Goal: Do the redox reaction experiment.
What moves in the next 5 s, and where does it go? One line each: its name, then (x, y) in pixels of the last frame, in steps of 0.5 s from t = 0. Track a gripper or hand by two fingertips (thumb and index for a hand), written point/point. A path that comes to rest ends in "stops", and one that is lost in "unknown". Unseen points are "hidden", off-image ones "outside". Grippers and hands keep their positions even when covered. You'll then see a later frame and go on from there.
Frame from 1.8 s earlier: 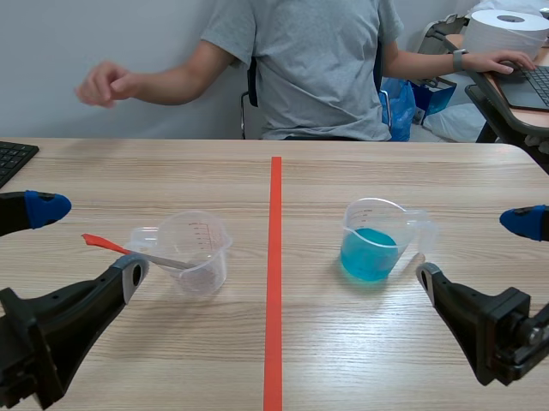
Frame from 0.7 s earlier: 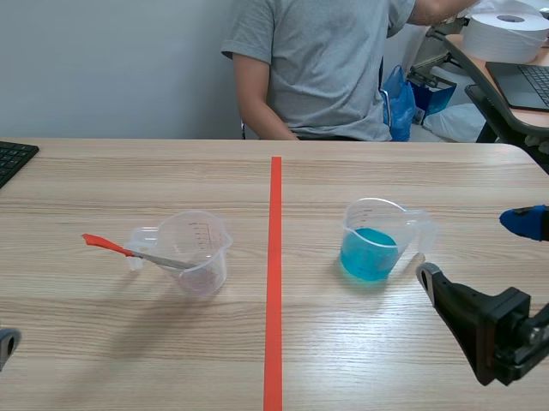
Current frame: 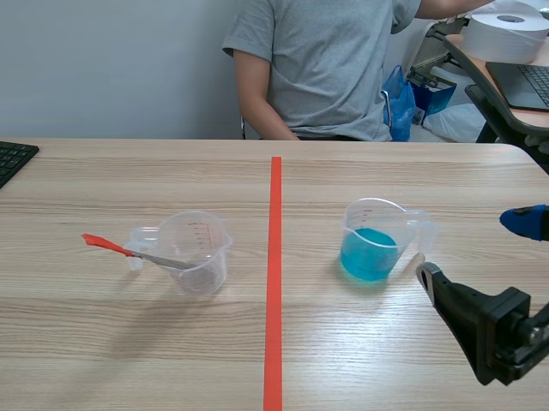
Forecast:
metal strip with red tab: (140, 253) (140, 253) (140, 253) (140, 253) hidden (140, 253) (148, 246) hidden hidden hidden hidden
hand on the right: outside (474, 13)/(467, 0) (493, 12)/(485, 0) (500, 5)/(492, 0) outside outside outside outside outside outside outside
robot's right gripper: (426, 272)/(502, 224) (426, 272)/(502, 224) (389, 235)/(460, 175) (227, 265)/(290, 171) (89, 304)/(158, 204) (75, 266)/(146, 184) (114, 230)/(157, 186) (154, 189)/(158, 186) (148, 135)/(150, 133) (144, 87)/(147, 85) (171, 5)/(174, 2)

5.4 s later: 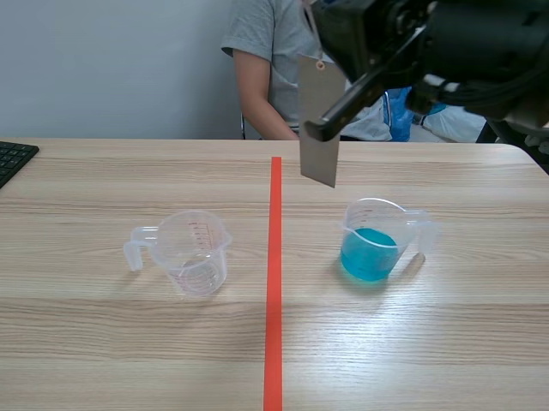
metal strip with red tab: (320, 106) (387, 103) (428, 102) (406, 109) (401, 111) (407, 109) (413, 108) stops
robot's left gripper: outside outside outside outside outside outside outside (96, 209)/(96, 209) (210, 192)/(210, 192) (266, 193)/(266, 193) (314, 185)/(314, 185)
robot's right gripper: (309, 15)/(311, 12) outside (446, 12)/(448, 10) (408, 40)/(410, 38) (412, 40)/(414, 38) (429, 28)/(431, 27) stops

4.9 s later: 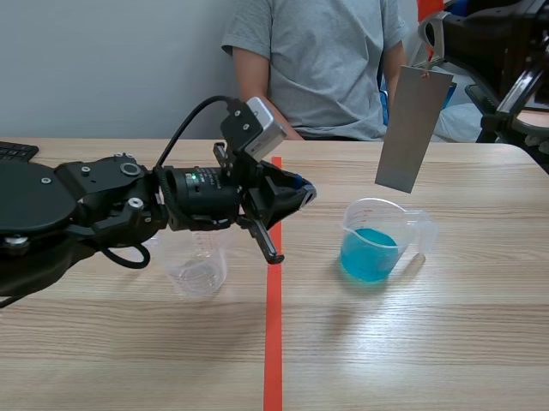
metal strip with red tab: (413, 107) (413, 107) (413, 107) (413, 107) (413, 107) (413, 108) (412, 115) (409, 131) (403, 152) (382, 187) (377, 204)
robot's left gripper: (308, 186)/(308, 186) (344, 172)/(344, 172) (363, 159)/(363, 159) (359, 166)/(359, 166) (356, 167)/(356, 167) (330, 157)/(330, 157) (185, 158)/(185, 158) (11, 276)/(11, 276) outside outside outside
robot's right gripper: (429, 29)/(431, 28) (429, 29)/(431, 28) (429, 29)/(431, 28) (429, 29)/(431, 28) (429, 29)/(431, 28) (429, 29)/(431, 28) (428, 30)/(429, 28) (438, 36)/(439, 35) (418, 85)/(420, 84) (389, 146)/(390, 145) (379, 161)/(380, 159)

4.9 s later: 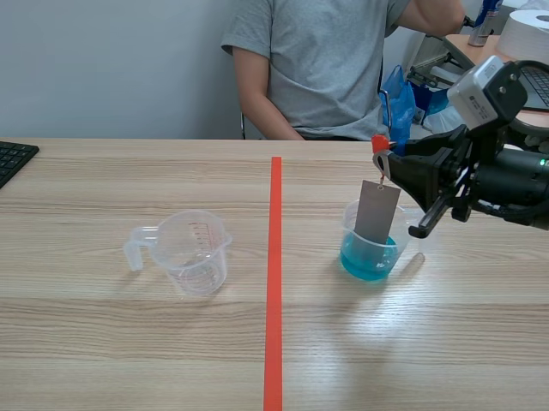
metal strip with red tab: (377, 204) (377, 204) (377, 204) (382, 199) (389, 194) (396, 188) (398, 155) (410, 114) (415, 100) stops
robot's left gripper: outside outside outside outside outside outside outside outside outside outside (102, 216)/(102, 216)
robot's right gripper: (379, 160)/(380, 159) (379, 161)/(380, 160) (379, 161)/(380, 160) (379, 161)/(380, 160) (380, 160)/(381, 159) (403, 138)/(404, 136) (405, 95)/(406, 93) (422, 46)/(423, 44) (435, 9)/(436, 7) outside outside

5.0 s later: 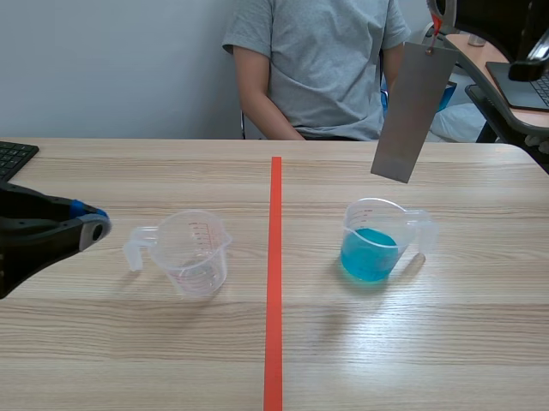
metal strip with red tab: (414, 97) (415, 97) (416, 97) (416, 97) (417, 97) (417, 97) (417, 97) (417, 97) (416, 104) (412, 118) (407, 133)
robot's left gripper: (102, 216)/(102, 216) (221, 187)/(221, 187) (296, 183)/(296, 183) (334, 171)/(334, 171) (353, 164)/(353, 164) (353, 165)/(353, 165) (353, 165)/(353, 165) (298, 182)/(298, 182) (74, 236)/(74, 236) outside outside
robot's right gripper: outside outside outside outside (438, 0)/outside (438, 0)/outside (438, 0)/outside (438, 0)/outside (440, 3)/(442, 2) (420, 41)/(421, 40) (408, 69)/(409, 68)

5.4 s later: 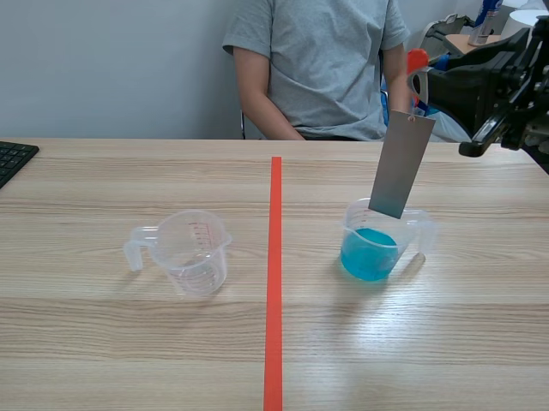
metal strip with red tab: (403, 145) (386, 180) (384, 198) (383, 205) (383, 205) (386, 203) (391, 198) (395, 188) (397, 158) (406, 123) (413, 102)
robot's right gripper: (415, 81)/(416, 80) (398, 130)/(399, 128) (388, 164)/(389, 163) (388, 164)/(389, 163) (388, 164)/(389, 163) (388, 164)/(389, 163) (388, 163)/(389, 162) (402, 141)/(403, 139) (410, 96)/(411, 95) (435, 41)/(436, 40) outside

